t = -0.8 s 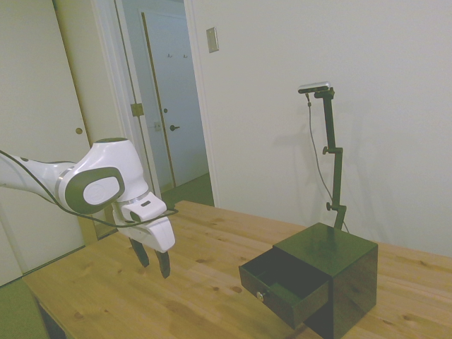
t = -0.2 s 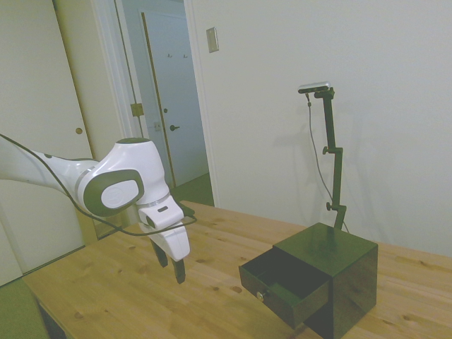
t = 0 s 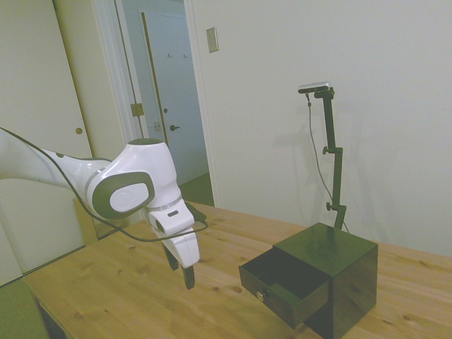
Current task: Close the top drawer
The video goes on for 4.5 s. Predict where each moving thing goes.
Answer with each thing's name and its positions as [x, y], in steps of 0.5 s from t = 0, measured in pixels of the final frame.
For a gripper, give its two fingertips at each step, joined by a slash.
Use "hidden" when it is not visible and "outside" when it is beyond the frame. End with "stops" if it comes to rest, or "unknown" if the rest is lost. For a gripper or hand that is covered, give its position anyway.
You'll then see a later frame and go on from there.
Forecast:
black drawer with metal knob: [284, 287] [284, 287] [284, 287] [284, 287] [284, 287] [285, 287] [288, 284] [292, 281] [297, 277] [302, 274]
gripper: [190, 284]/[176, 267] [215, 298]/[203, 275] [236, 300]/[223, 275] [234, 296]/[223, 277] [233, 295]/[226, 283] [243, 293]/[242, 292] [256, 285]/[256, 285] [276, 280]/[276, 280] [283, 269]/[283, 269] [291, 263]/[291, 263]

